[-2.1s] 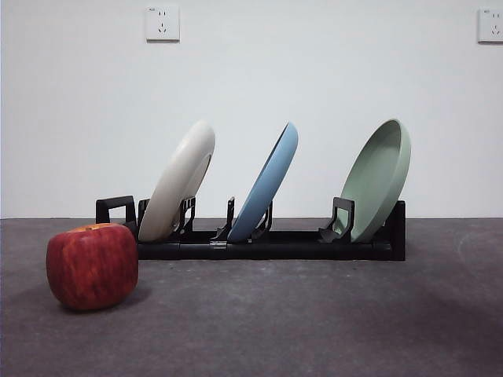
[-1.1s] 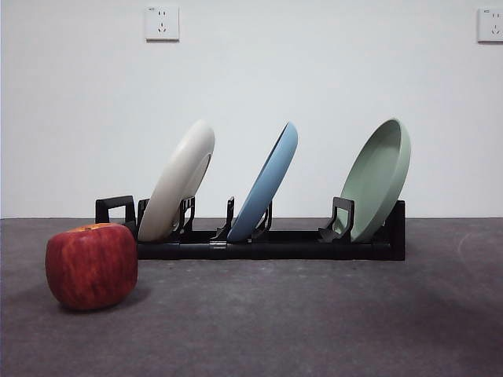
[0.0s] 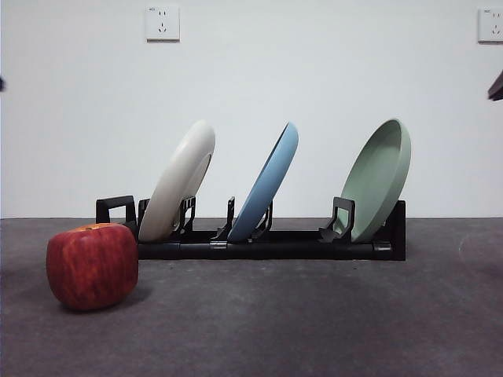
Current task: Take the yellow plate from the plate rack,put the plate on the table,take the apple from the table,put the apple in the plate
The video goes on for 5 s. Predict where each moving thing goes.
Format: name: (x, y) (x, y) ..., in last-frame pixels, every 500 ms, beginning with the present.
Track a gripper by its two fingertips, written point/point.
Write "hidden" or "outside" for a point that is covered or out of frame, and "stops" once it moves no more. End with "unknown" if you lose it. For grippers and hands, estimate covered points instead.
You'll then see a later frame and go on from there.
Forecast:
cream plate: (177, 181) (177, 181) (177, 181) (176, 181) (175, 181) (177, 180) (179, 92) (258, 152) (287, 271) (293, 300) (293, 300)
left gripper: (2, 88)/(3, 82) (44, 117)/(70, 93) (44, 130)/(93, 91) (86, 129)/(130, 99) (165, 133)/(197, 114) (196, 141)/(203, 137) (209, 31)/(215, 27) (308, 107)/(317, 103) (344, 252)/(367, 255) (280, 211)/(328, 223) (132, 49)/(177, 48)
right gripper: (488, 93)/(490, 99) (431, 48)/(455, 70) (320, 16)/(362, 50) (257, 20)/(303, 52) (259, 20)/(305, 47) (273, 28)/(319, 51) (317, 9)/(363, 30) outside outside outside outside

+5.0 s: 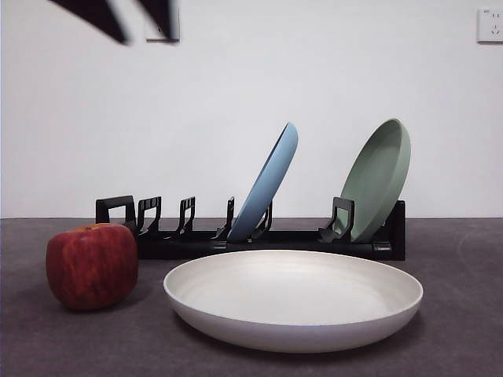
red apple: (92, 266) (92, 266) (92, 266) (104, 242) (197, 89) (324, 89) (295, 247) (297, 265) (296, 265) stops
left gripper: (126, 42)/(171, 41) (19, 11)/(71, 12) outside outside outside outside outside outside outside outside outside
right gripper: outside outside (29, 248)/(130, 237) (57, 251)/(136, 235) (156, 89)/(225, 93) (284, 96)/(352, 87) (254, 252)/(324, 238) (256, 272)/(324, 258) (255, 251)/(323, 243) (253, 197)/(323, 205) (350, 83)/(387, 89)

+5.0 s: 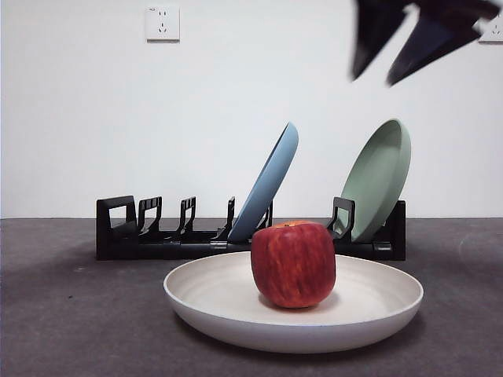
left gripper: outside outside (81, 67)/(85, 61) (42, 86)/(46, 79) outside outside outside outside outside outside outside
right gripper: (354, 79)/(390, 84) (437, 24)/(440, 29) (466, 45)/(468, 51) (494, 80)/(496, 87) (494, 80)/(496, 87) (494, 80)/(496, 87) (494, 80)/(496, 87) (494, 80)/(496, 87) outside outside outside

